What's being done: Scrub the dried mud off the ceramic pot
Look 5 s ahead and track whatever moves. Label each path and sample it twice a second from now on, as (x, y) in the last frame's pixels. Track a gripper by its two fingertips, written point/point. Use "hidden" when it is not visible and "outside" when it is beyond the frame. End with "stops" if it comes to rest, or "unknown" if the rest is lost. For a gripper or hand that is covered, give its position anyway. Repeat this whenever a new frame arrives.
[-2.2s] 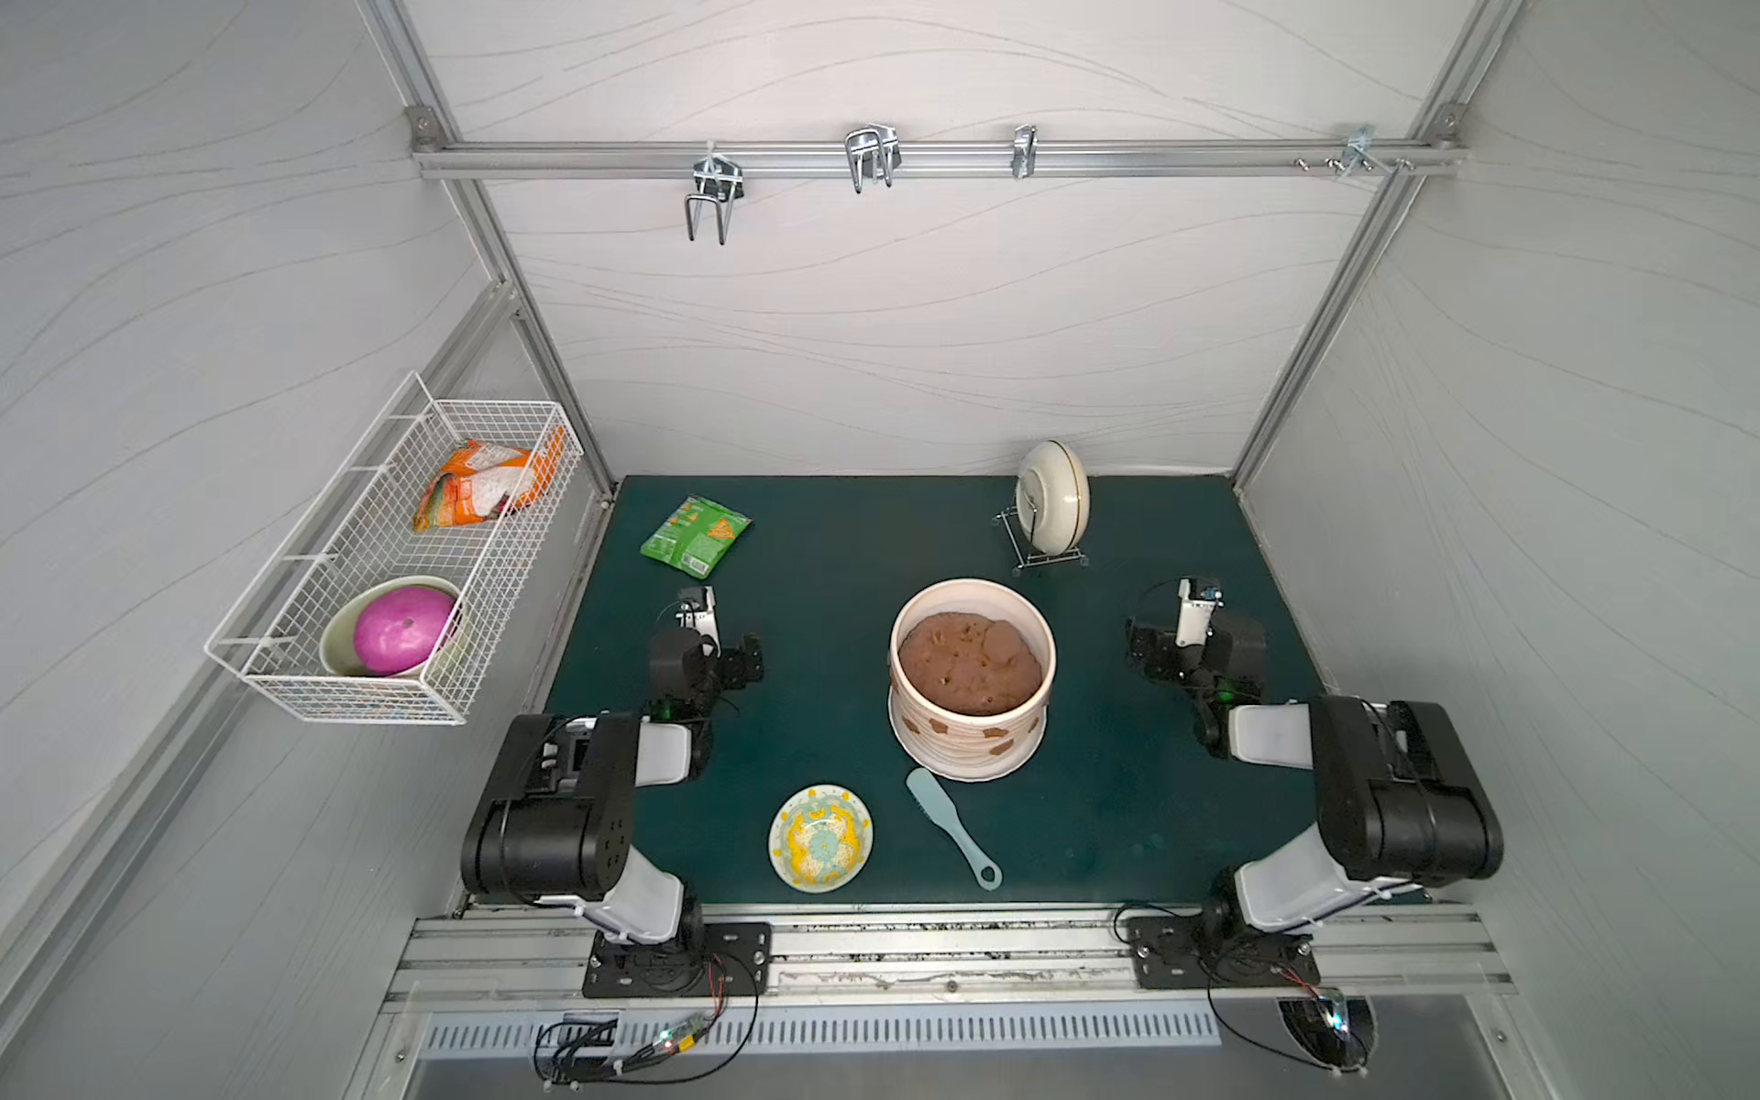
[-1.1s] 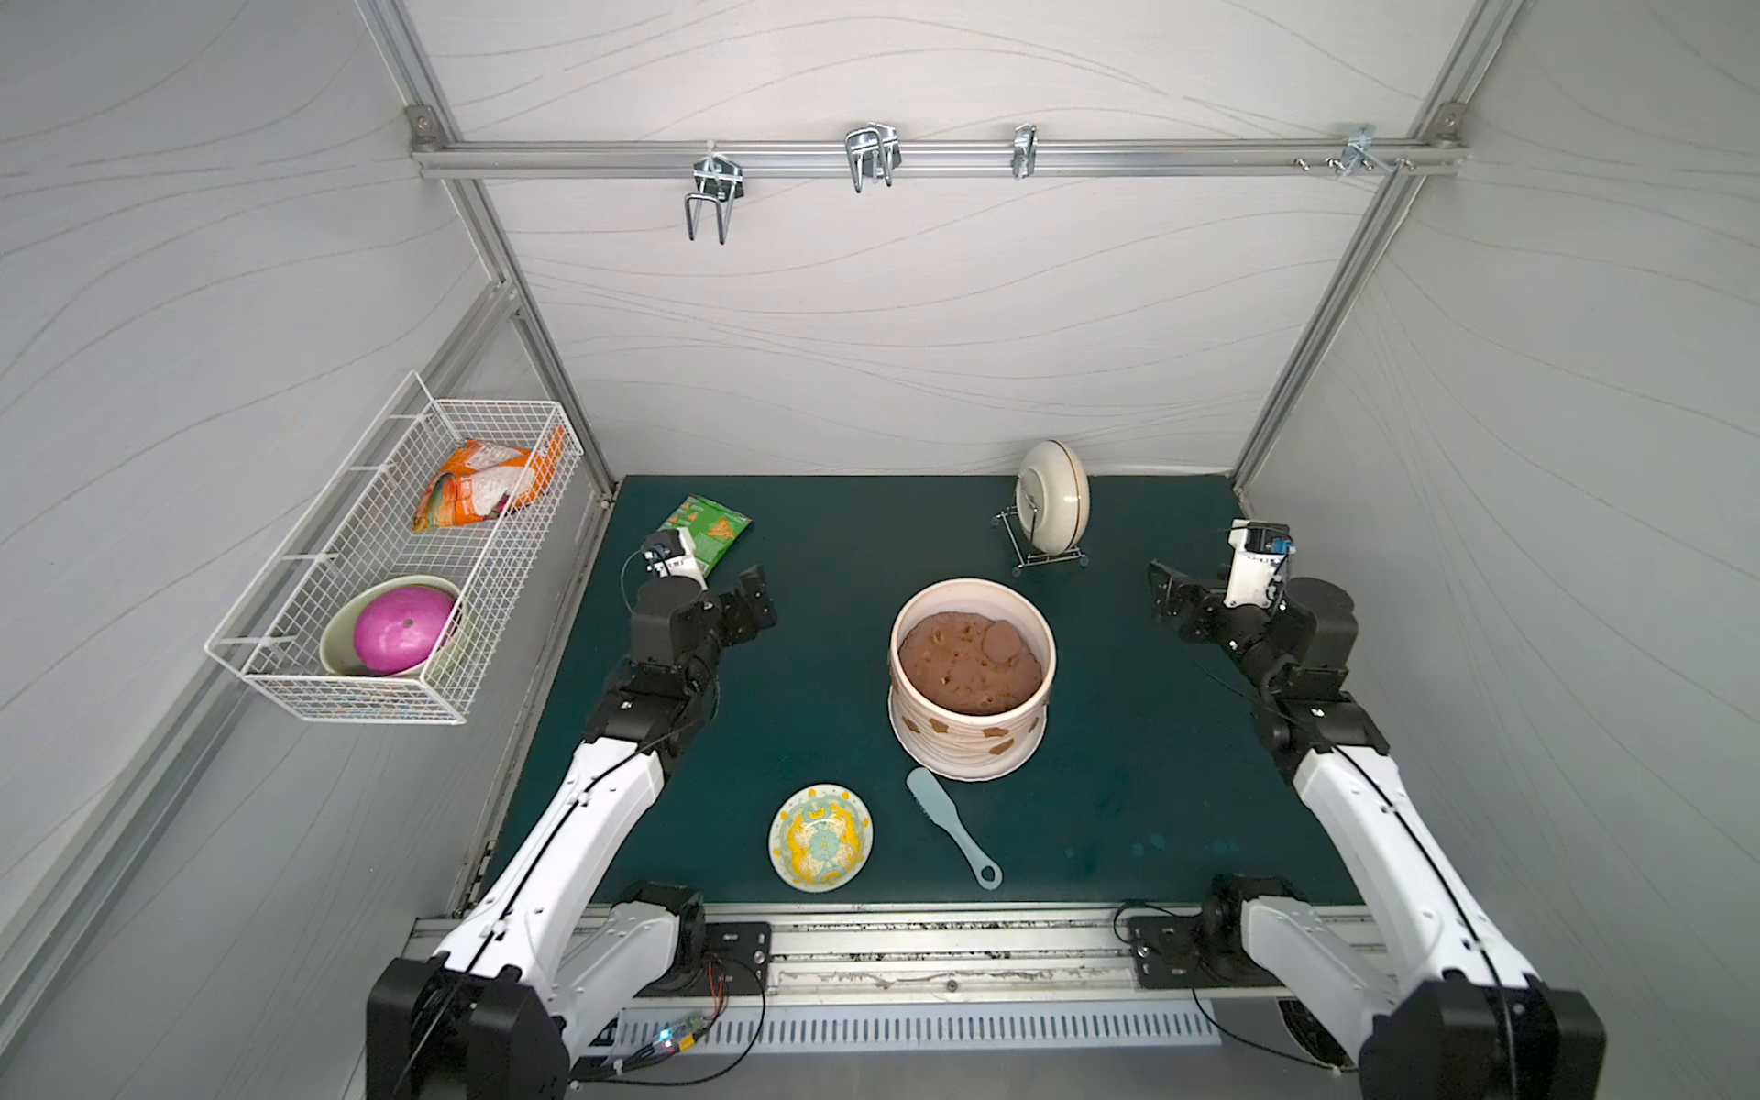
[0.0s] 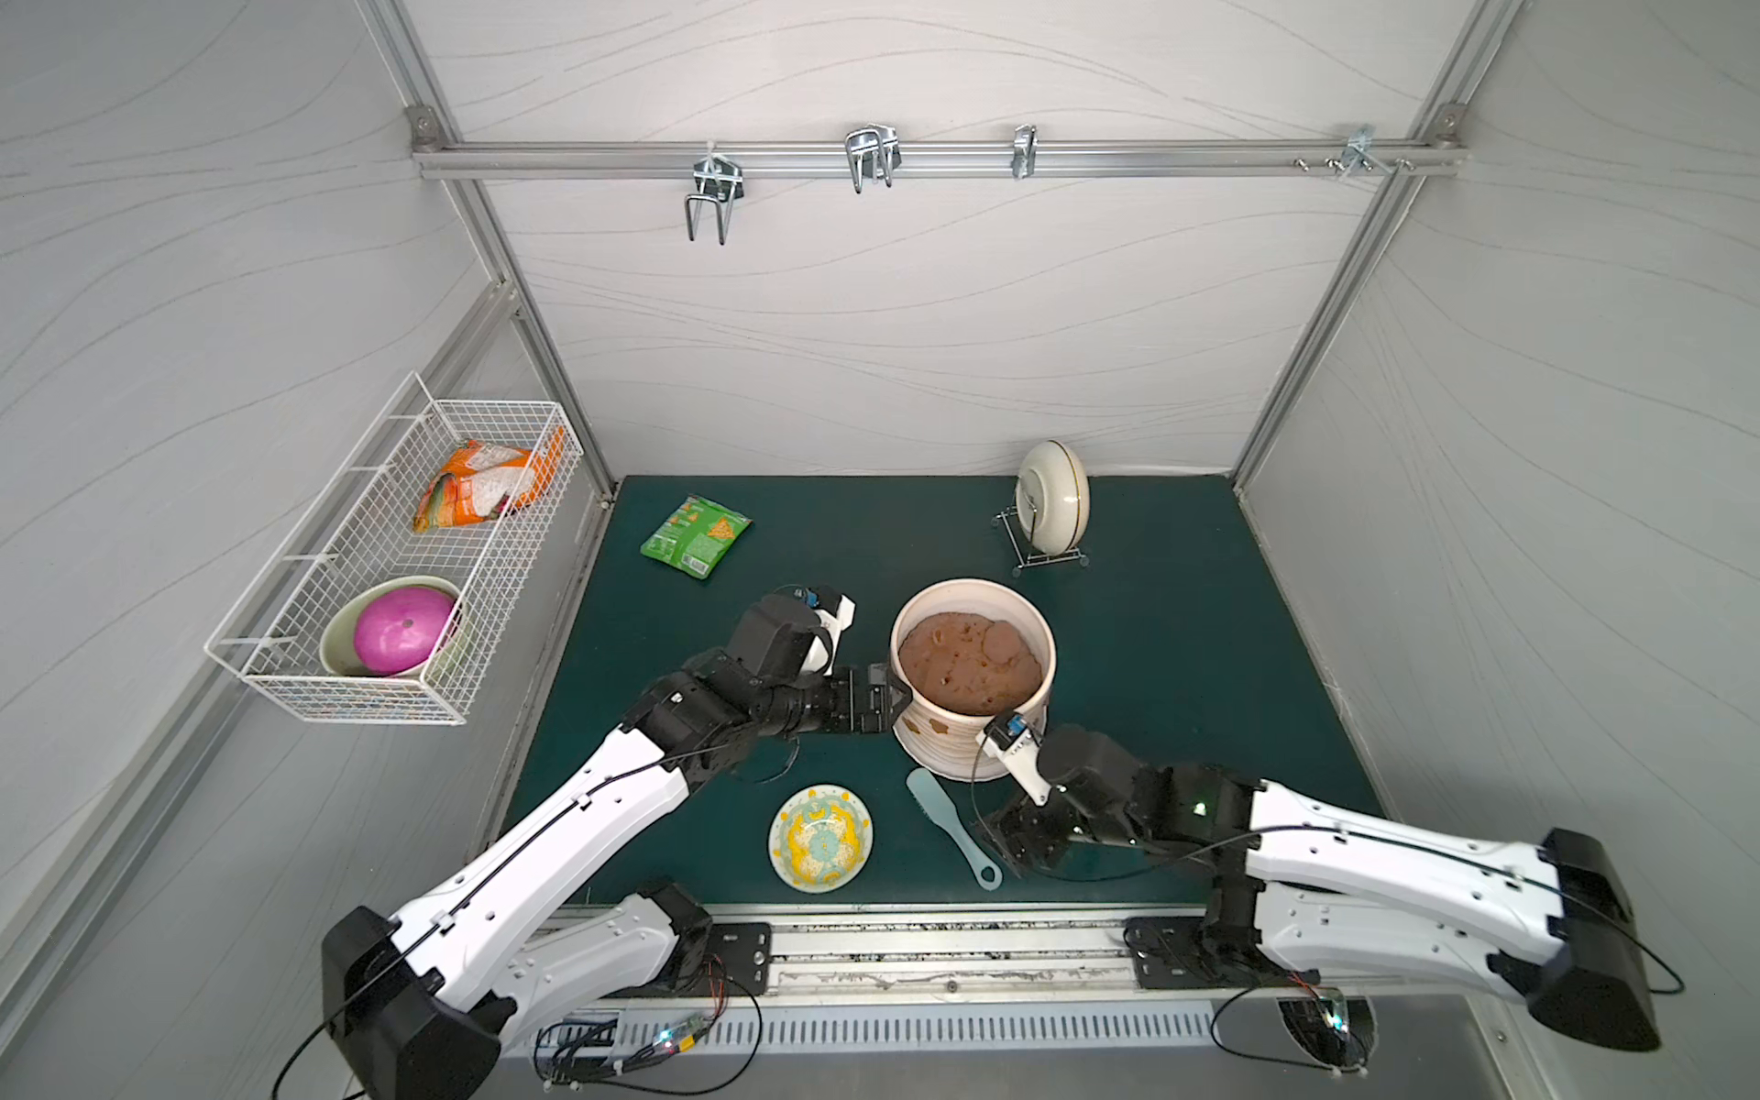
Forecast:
light blue scrub brush: (951, 825) (951, 825) (951, 825) (941, 828) (938, 790) (945, 753) (943, 742) (936, 717) (916, 665) (916, 652) (921, 646)
left gripper: (907, 718)/(905, 674) (903, 718)/(902, 671) (899, 720)/(899, 674) (897, 723)/(897, 676) (900, 715)/(895, 675) (911, 703)/(902, 675) (907, 699)/(901, 676) (898, 685)/(892, 661) (877, 654)/(872, 624) stops
right gripper: (987, 855)/(982, 822) (964, 860)/(980, 838) (960, 856)/(976, 844) (954, 852)/(965, 844) (953, 814)/(964, 803) (959, 775)/(970, 764) (957, 763)/(968, 752) (956, 737)/(966, 726) (951, 687)/(960, 676) (938, 668)/(943, 654) (941, 657)/(946, 646)

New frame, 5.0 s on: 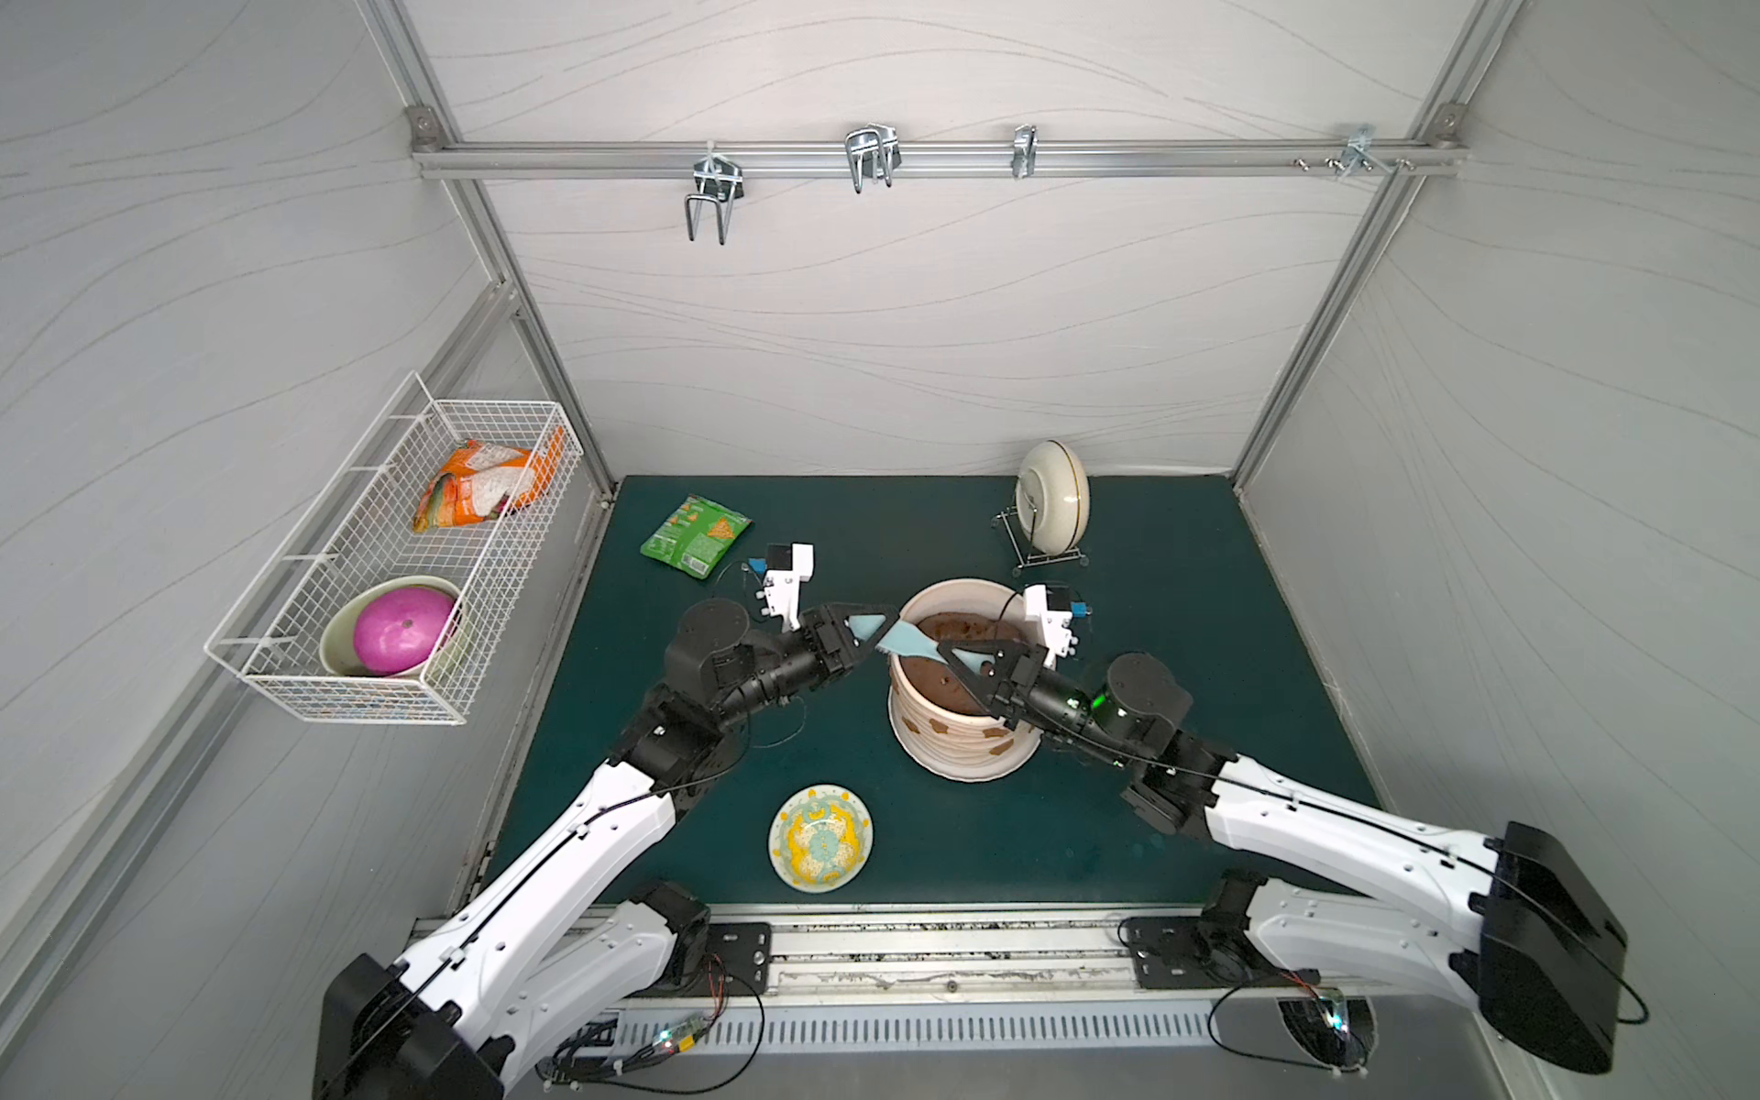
light blue scrub brush: (921, 646) (963, 624) (1009, 644) (1016, 689) (1017, 703) (1006, 722) (961, 757) (953, 762) (959, 769) (970, 755) (976, 764)
left gripper: (875, 643)/(872, 616) (899, 633)/(893, 607) (895, 642)/(891, 610) (911, 689)/(923, 663) (907, 715)/(932, 691) (907, 715)/(932, 693) (905, 713)/(932, 691) (901, 712)/(929, 690) (899, 710)/(927, 688) (897, 704)/(927, 685) (891, 697)/(923, 681)
right gripper: (941, 657)/(946, 646) (985, 637)/(990, 623) (1031, 652)/(1033, 636) (1037, 694)/(1037, 680) (1037, 706)/(1037, 692) (1026, 726)/(1027, 712) (971, 765)/(978, 753) (967, 781)/(975, 770) (973, 789)/(981, 778) (976, 761)/(982, 750) (981, 769)/(986, 757)

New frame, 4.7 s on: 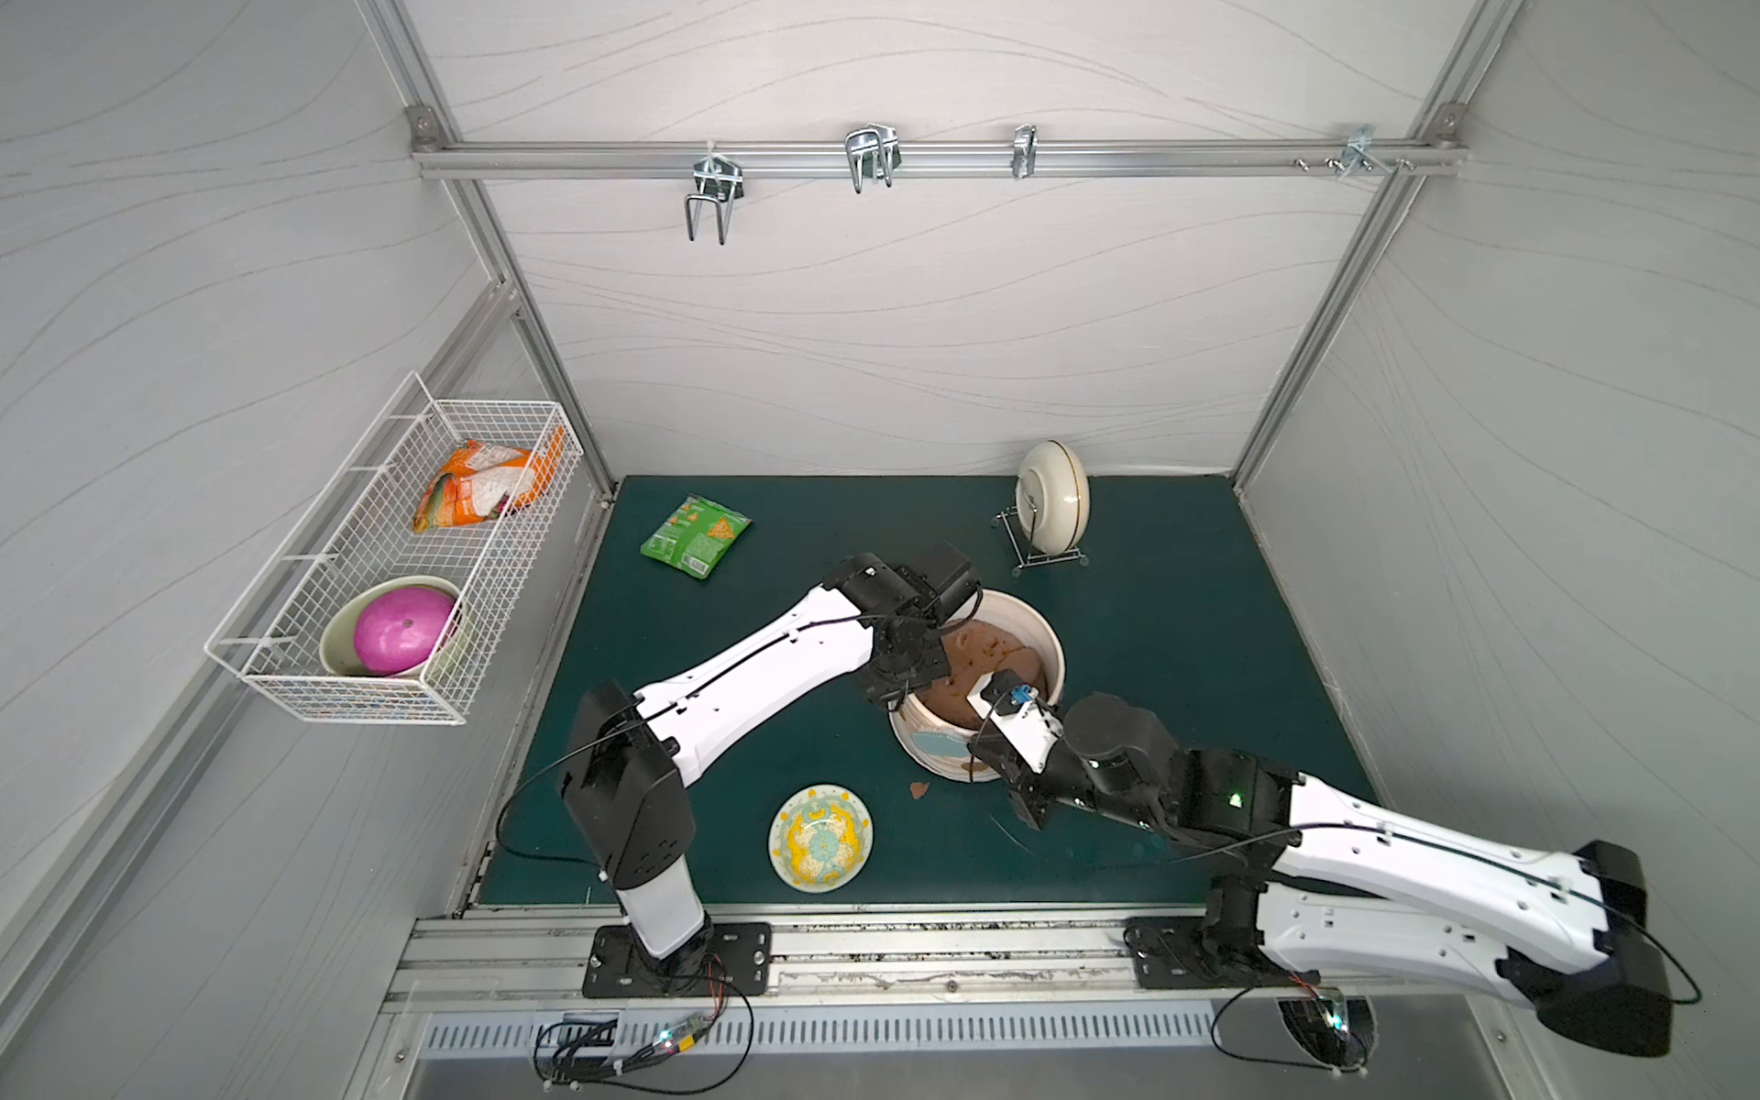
light blue scrub brush: (973, 751) (979, 775) stops
left gripper: (894, 701)/(924, 682) (888, 693)/(921, 679) (885, 690)/(921, 676) (885, 689)/(921, 675) (885, 687)/(921, 673) (885, 683)/(921, 672) (885, 680)/(921, 669) stops
right gripper: (976, 756)/(982, 745) (985, 781)/(990, 767) (971, 775)/(976, 762) (976, 779)/(981, 765) (975, 789)/(980, 775) (980, 785)/(988, 773) (989, 798)/(997, 787) (985, 800)/(994, 789) (981, 798)/(989, 787) (979, 789)/(984, 775) (977, 786)/(982, 772)

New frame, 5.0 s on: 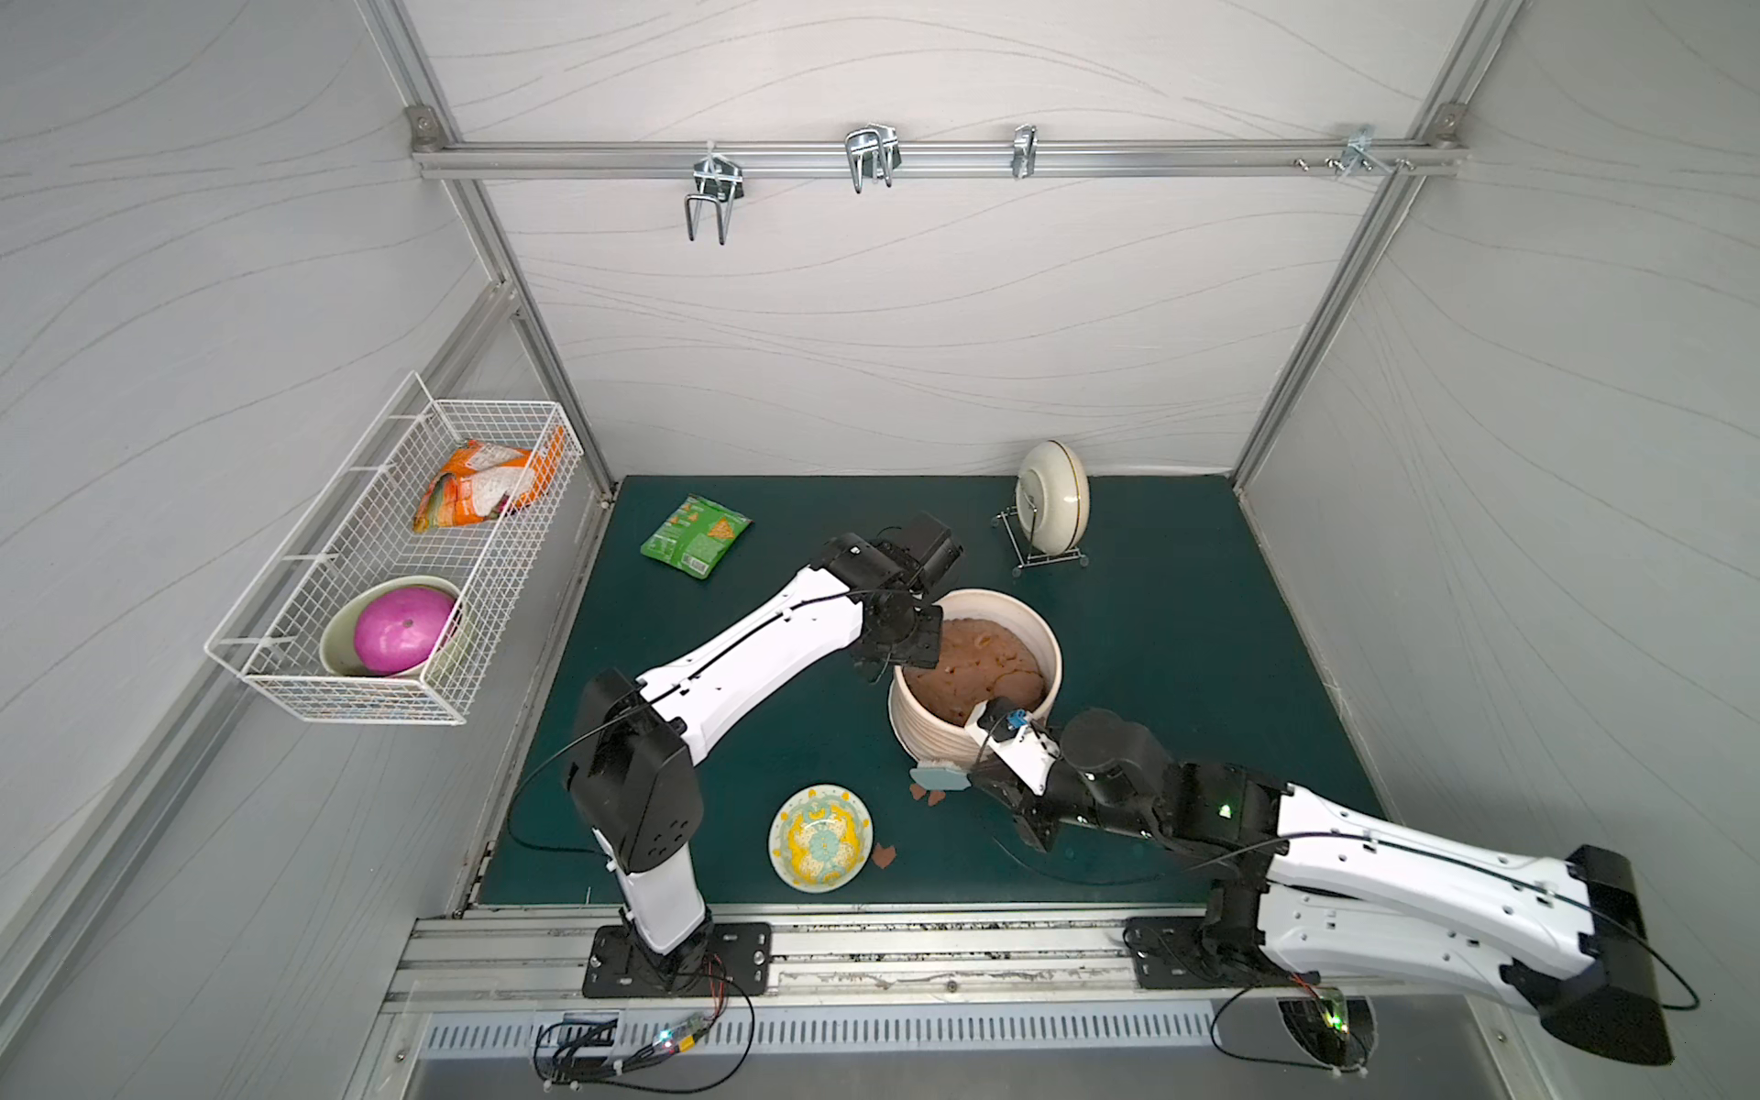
left gripper: (888, 665)/(924, 663) (909, 715)/(937, 694) (916, 723)/(943, 701) (911, 708)/(939, 690) (910, 700)/(938, 683) stops
right gripper: (976, 786)/(982, 773) (984, 774)/(987, 760) (985, 775)/(987, 762) (987, 771)/(992, 757) (993, 788)/(1001, 776) (999, 805)/(1008, 794) (985, 775)/(993, 764) (1001, 791)/(1010, 780) (992, 797)/(998, 784) (993, 777)/(1001, 766) (1011, 796)/(1019, 785)

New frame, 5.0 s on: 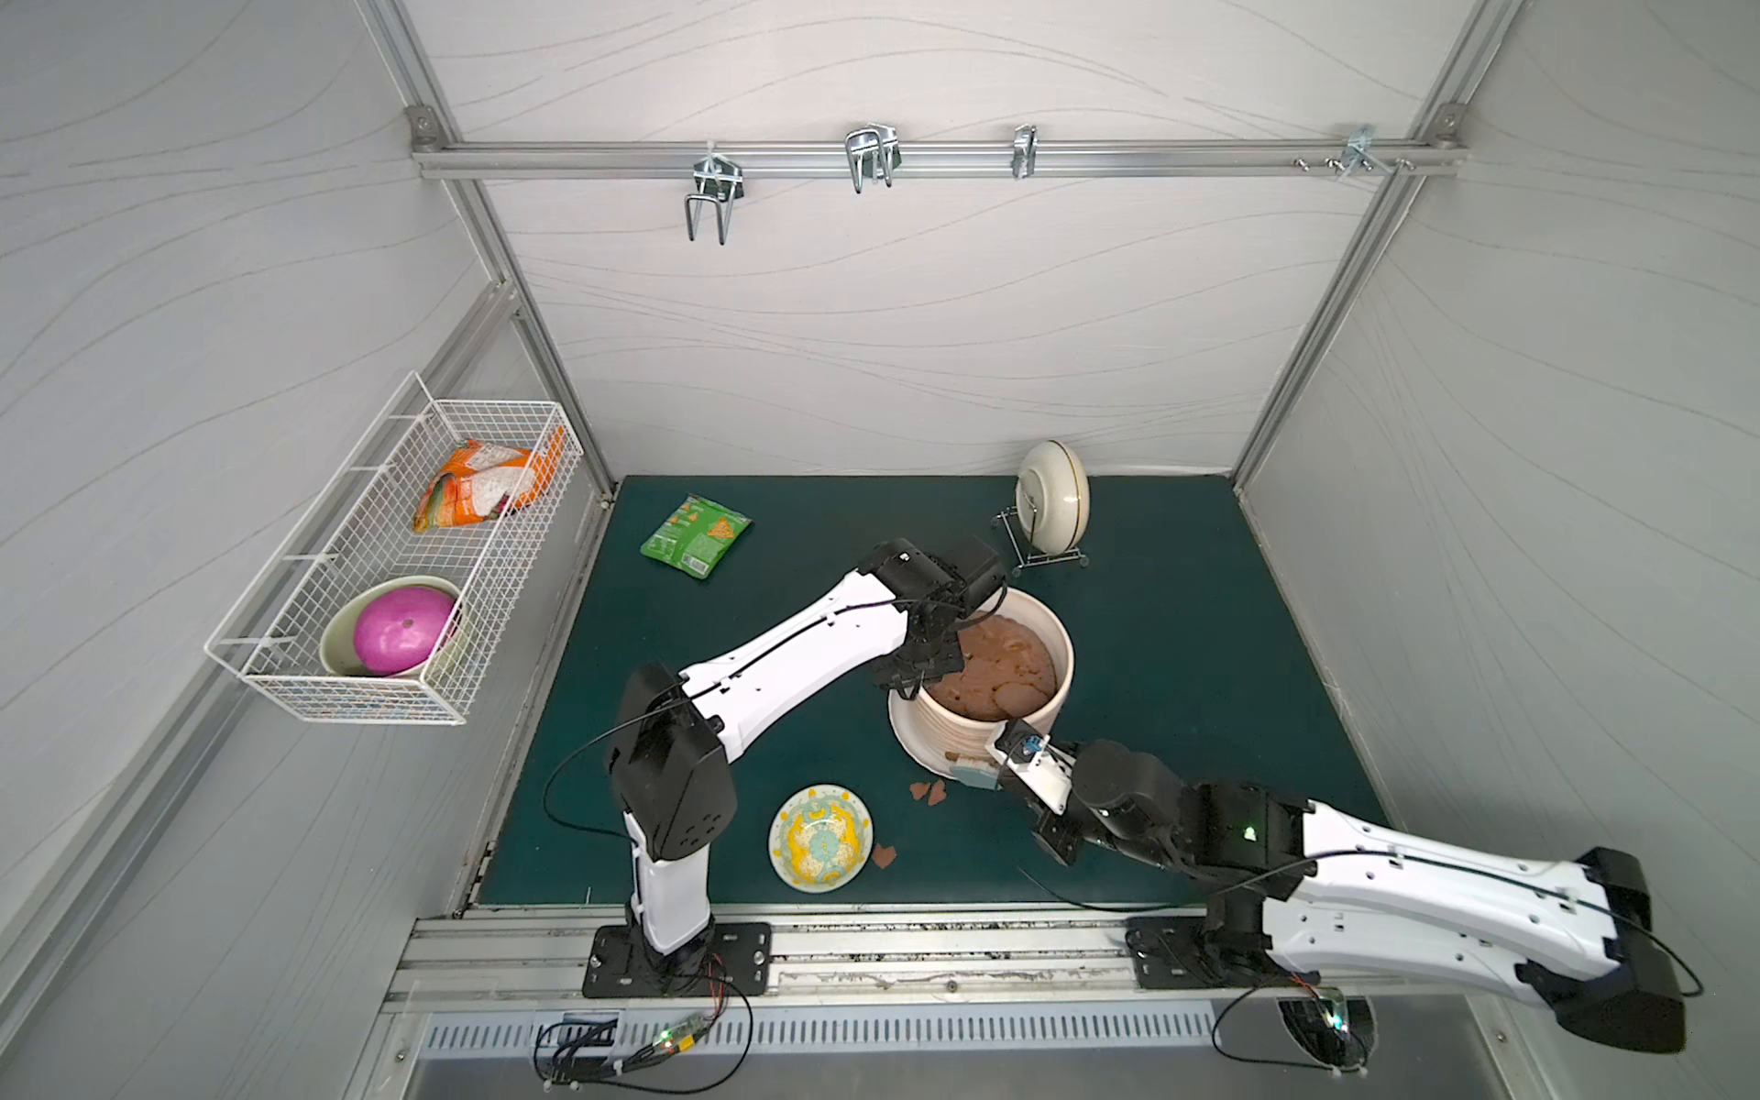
light blue scrub brush: (1004, 786) (974, 784) (981, 792) (985, 786) (969, 786) (983, 795) (978, 780) (990, 758) (1004, 760) (982, 746) (998, 756)
left gripper: (907, 693)/(938, 676) (907, 692)/(938, 676) (907, 691)/(938, 676) (907, 690)/(938, 676) (907, 690)/(938, 676) (907, 686)/(938, 674) (907, 667)/(940, 665) stops
right gripper: (1012, 797)/(1020, 786) (984, 794)/(990, 780) (990, 804)/(998, 793) (993, 800)/(1001, 789) (977, 804)/(988, 793) (991, 808)/(1000, 797) (984, 784)/(990, 771) (993, 763)/(998, 749) (998, 766)/(1003, 752) (989, 756)/(995, 742) (1003, 762)/(1008, 749)

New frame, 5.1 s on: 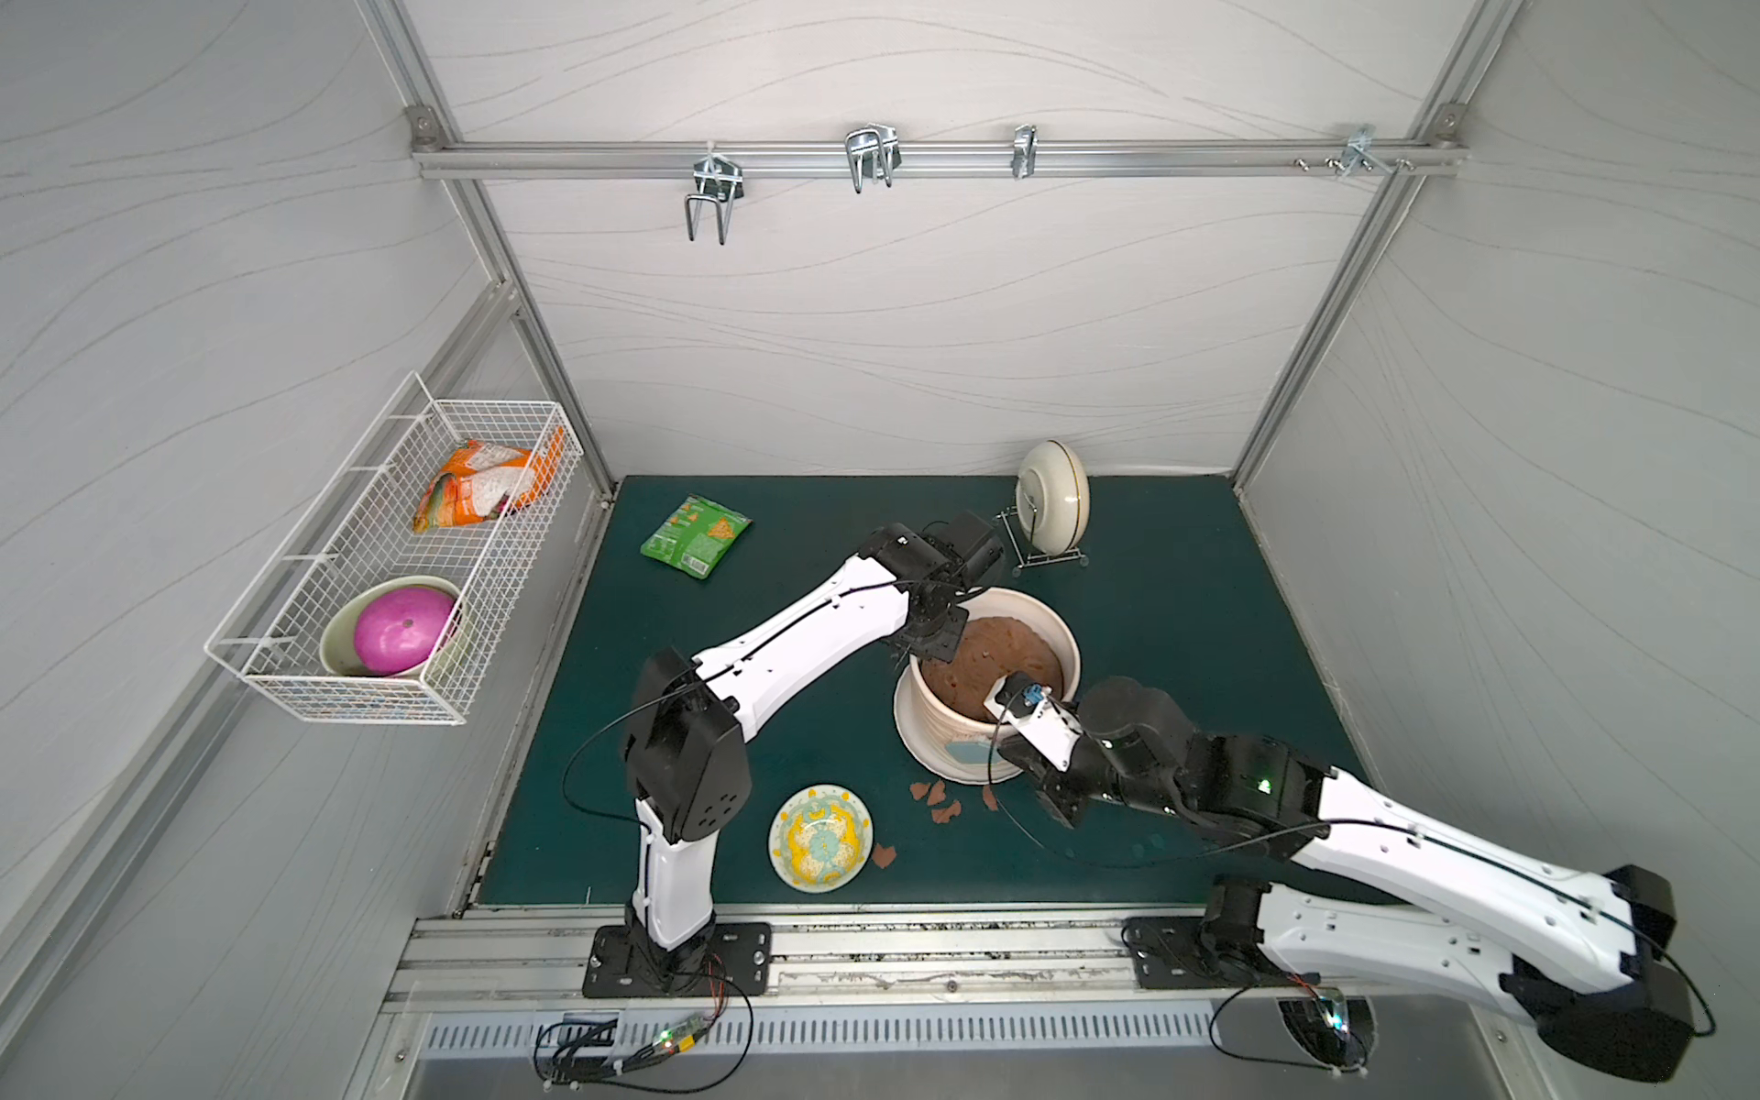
left gripper: (910, 654)/(943, 657) (910, 654)/(943, 657) (913, 687)/(951, 682) (929, 731)/(957, 709) (934, 736)/(959, 712) (926, 725)/(954, 705) (907, 694)/(942, 682) (905, 674)/(941, 667) stops

